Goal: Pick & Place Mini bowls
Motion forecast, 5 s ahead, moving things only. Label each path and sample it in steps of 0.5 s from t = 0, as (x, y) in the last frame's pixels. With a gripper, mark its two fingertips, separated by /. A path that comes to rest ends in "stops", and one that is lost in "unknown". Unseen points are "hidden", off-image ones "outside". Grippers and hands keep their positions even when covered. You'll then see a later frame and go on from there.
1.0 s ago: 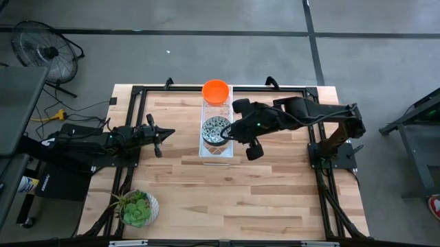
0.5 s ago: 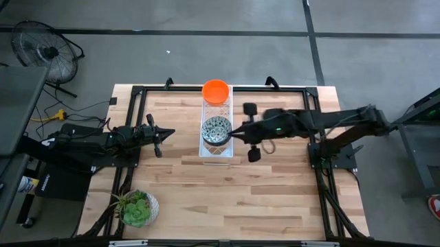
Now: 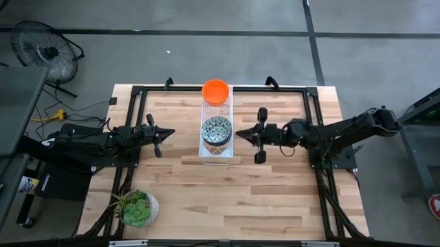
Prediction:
robot's right gripper: (235, 133)/(235, 133) (226, 132)/(226, 132) (224, 133)/(224, 133) (224, 133)/(224, 133) (220, 125)/(220, 125) (216, 120)/(216, 120) (205, 120)/(205, 120) (205, 120)/(205, 120) (208, 120)/(208, 120) (239, 132)/(239, 132) (256, 137)/(256, 137)

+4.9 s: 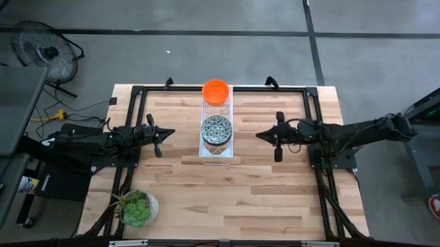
robot's right gripper: (255, 136)/(255, 136) (260, 143)/(260, 143) (263, 146)/(263, 146) (262, 145)/(262, 145) (264, 143)/(264, 143) (269, 147)/(269, 147) (271, 146)/(271, 146) (272, 140)/(272, 140) (272, 139)/(272, 139) (273, 131)/(273, 131) (273, 131)/(273, 131)

